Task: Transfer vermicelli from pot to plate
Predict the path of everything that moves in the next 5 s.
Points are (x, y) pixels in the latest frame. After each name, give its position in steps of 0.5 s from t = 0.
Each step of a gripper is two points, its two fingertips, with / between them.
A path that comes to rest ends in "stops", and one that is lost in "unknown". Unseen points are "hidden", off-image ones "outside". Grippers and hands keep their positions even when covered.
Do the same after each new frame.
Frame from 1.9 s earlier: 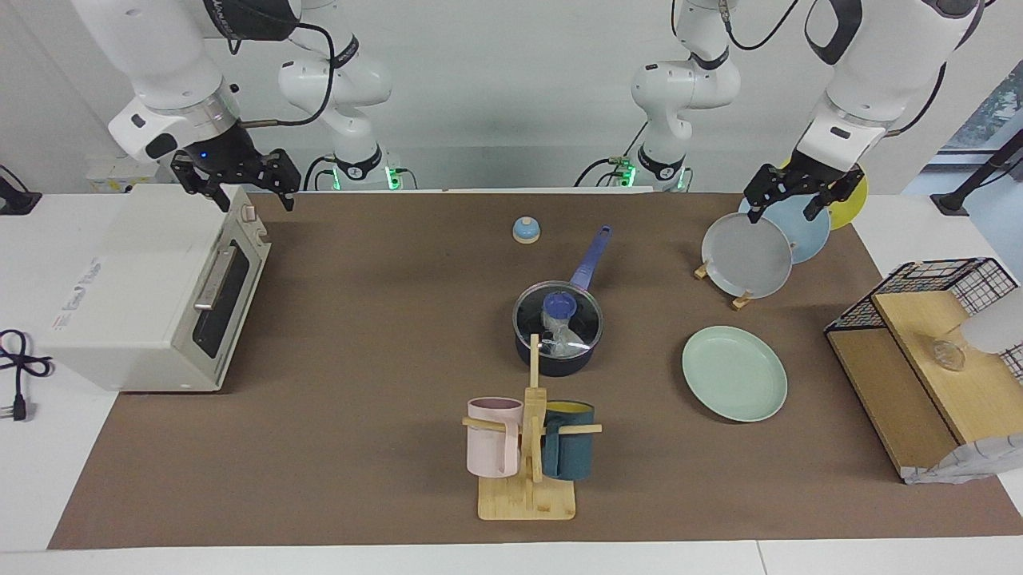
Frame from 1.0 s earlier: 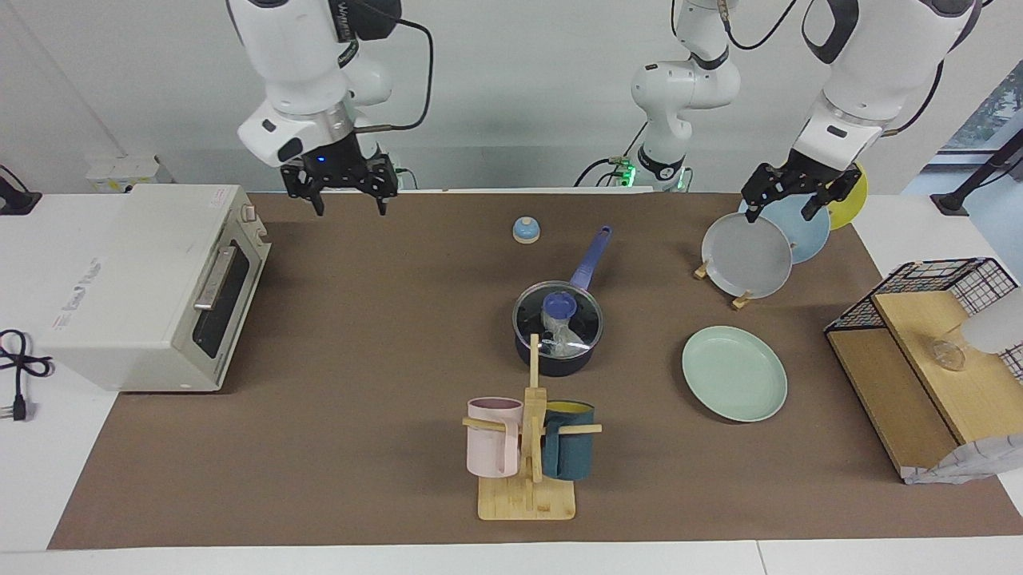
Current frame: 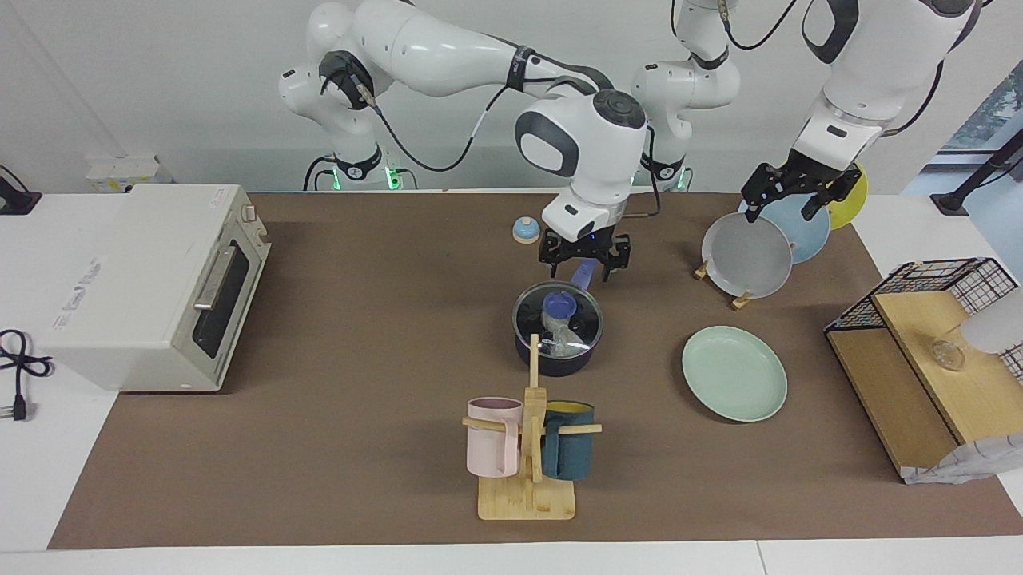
robot's right gripper: (553, 275)/(600, 279) (546, 303)/(593, 308) (540, 310)/(586, 313) (541, 317)/(581, 319) (542, 317)/(577, 318) (544, 314)/(579, 316) (542, 311)/(586, 312) (544, 310)/(583, 311) (546, 311)/(577, 312) (543, 311)/(574, 311) (527, 294)/(561, 293)

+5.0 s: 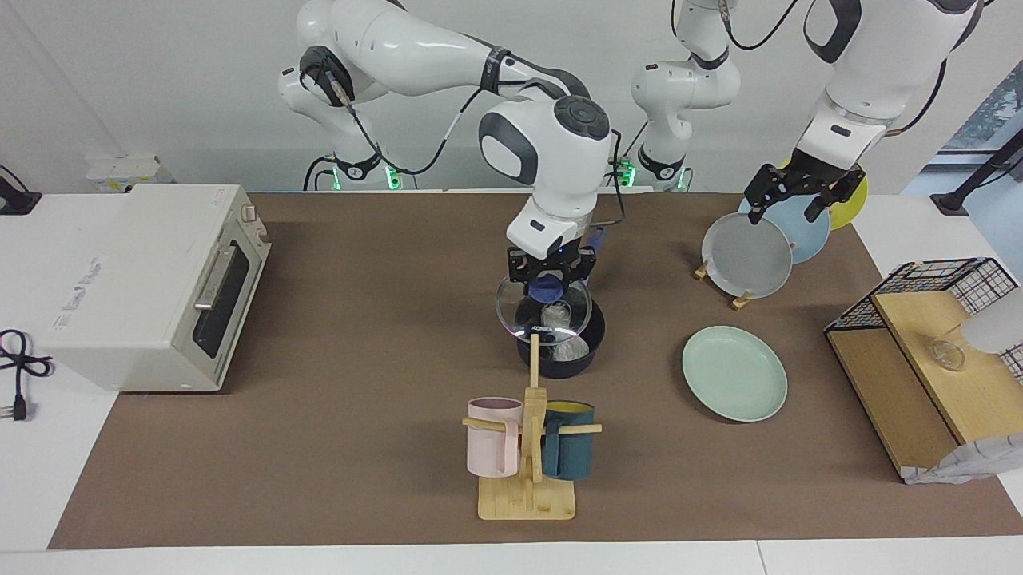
glass lid with blue knob: (543, 307) (460, 301) (365, 299) (336, 320) (343, 330) (332, 348) (326, 370) (326, 383) stops
white vermicelli bundle: (563, 334) (563, 334) (563, 334) (563, 334) (564, 337) (564, 339) (561, 340) (570, 335) (604, 327) (683, 324) (741, 339)
robot's left gripper: (757, 220)/(809, 217) (721, 236)/(773, 232) (600, 311)/(644, 302) (558, 329)/(601, 320) (536, 330)/(579, 326) (531, 330)/(573, 327) (548, 333)/(560, 333) (559, 325)/(570, 324) (588, 305)/(599, 304) (664, 302)/(675, 300) (750, 313)/(762, 312)
robot's right gripper: (526, 293)/(560, 292) (440, 287)/(477, 283) (340, 288)/(378, 282) (314, 311)/(349, 307) (322, 321)/(355, 318) (308, 338)/(341, 335) (302, 362)/(335, 359) (304, 377)/(336, 373) (300, 376)/(340, 372) (279, 338)/(330, 333) (251, 267)/(306, 263)

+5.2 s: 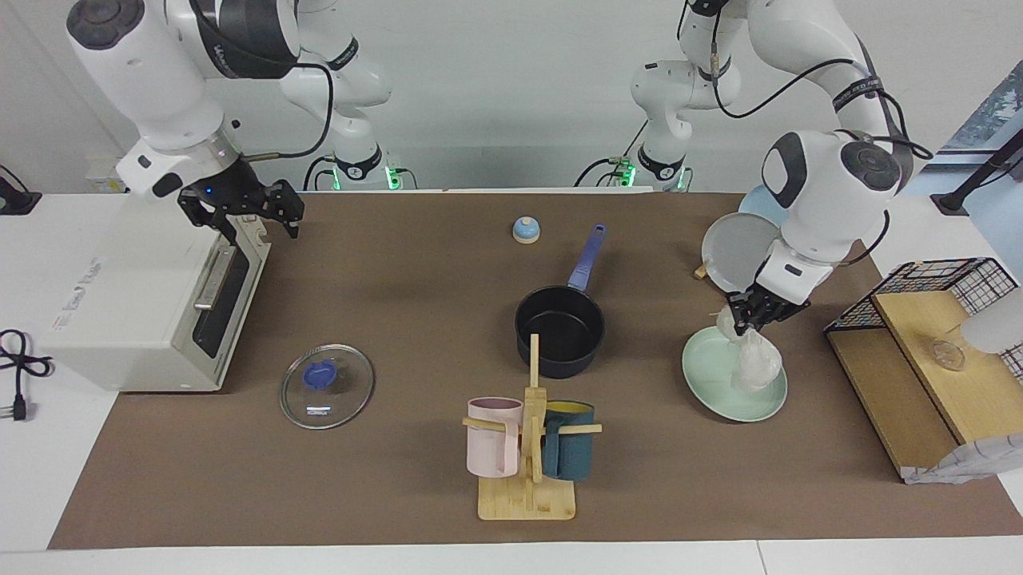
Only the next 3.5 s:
white vermicelli bundle: (751, 351) (741, 363) (737, 375) stops
robot's left gripper: (742, 332)/(753, 332) (733, 345)/(743, 345) (727, 358)/(737, 358) (722, 364)/(732, 364) (720, 341)/(760, 344) (747, 283)/(800, 284) (764, 232)/(817, 230) (753, 229)/(804, 228)
robot's right gripper: (235, 237)/(292, 233) (232, 202)/(290, 199) (233, 203)/(291, 200) (225, 213)/(281, 211) stops

